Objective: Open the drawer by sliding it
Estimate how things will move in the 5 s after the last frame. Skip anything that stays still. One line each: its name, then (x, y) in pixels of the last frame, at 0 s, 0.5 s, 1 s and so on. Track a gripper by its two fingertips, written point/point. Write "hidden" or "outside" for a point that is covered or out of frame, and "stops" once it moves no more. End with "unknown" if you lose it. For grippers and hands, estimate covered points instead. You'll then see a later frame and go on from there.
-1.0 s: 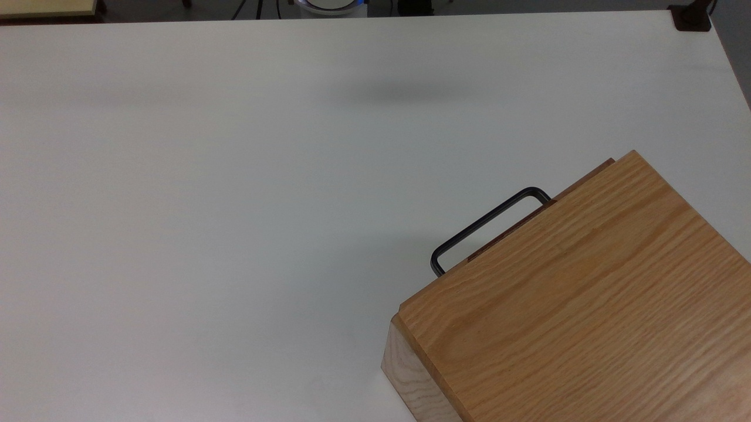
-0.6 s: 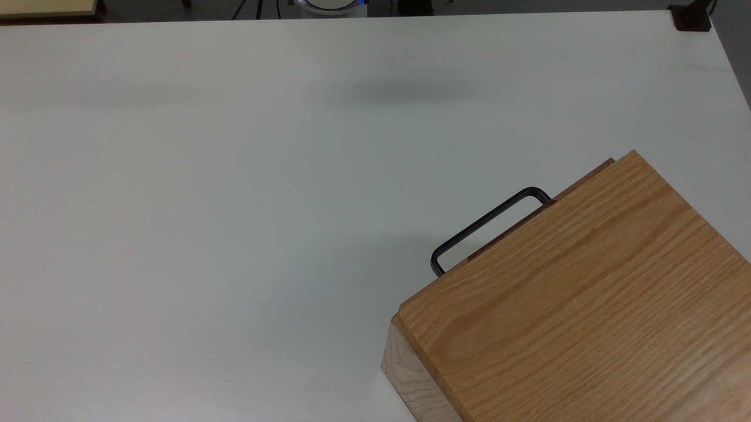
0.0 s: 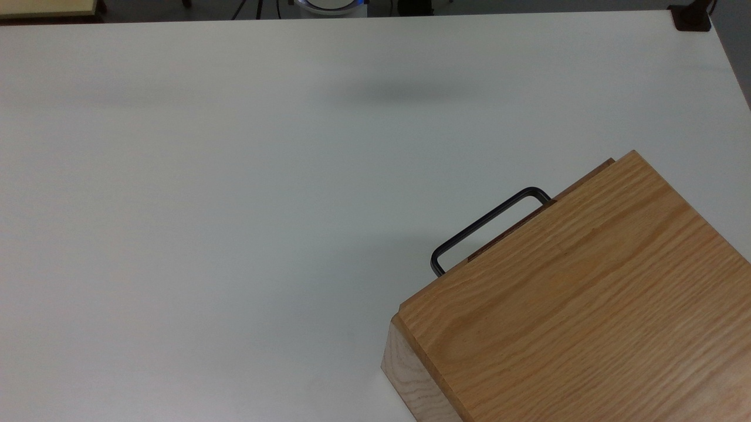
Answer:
wooden drawer with black handle: (575, 333) (575, 333) (575, 333) (575, 333) (576, 334) (578, 337) (578, 336) (577, 334) (540, 294) (481, 230) (447, 193)
gripper: (295, 7)/(363, 6) (292, 7)/(359, 7) (304, 33)/(371, 38) (384, 129)/(430, 147) (437, 208)/(452, 216) (446, 227)/(460, 236) (453, 229)/(466, 237) (469, 247)/(476, 251) (442, 215)/(449, 220) (390, 154)/(395, 158) (359, 122)/(364, 126)

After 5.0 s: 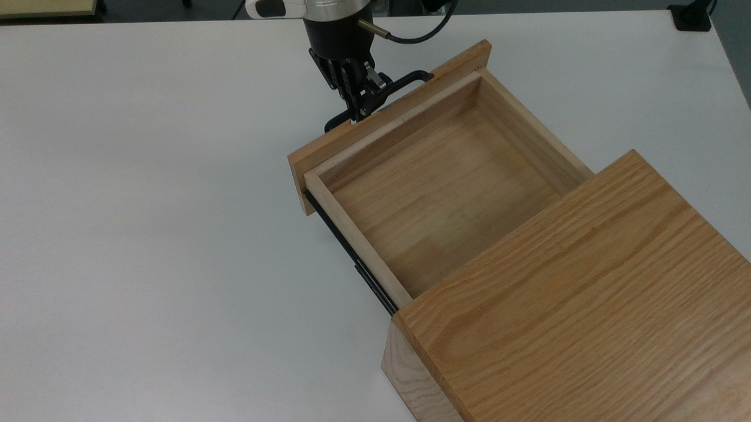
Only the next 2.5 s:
gripper: (358, 120)/(363, 124) (337, 105)/(360, 120) (321, 51)/(367, 77) (313, 13)/(372, 34) (294, 19)/(360, 24) (296, 21)/(362, 24)

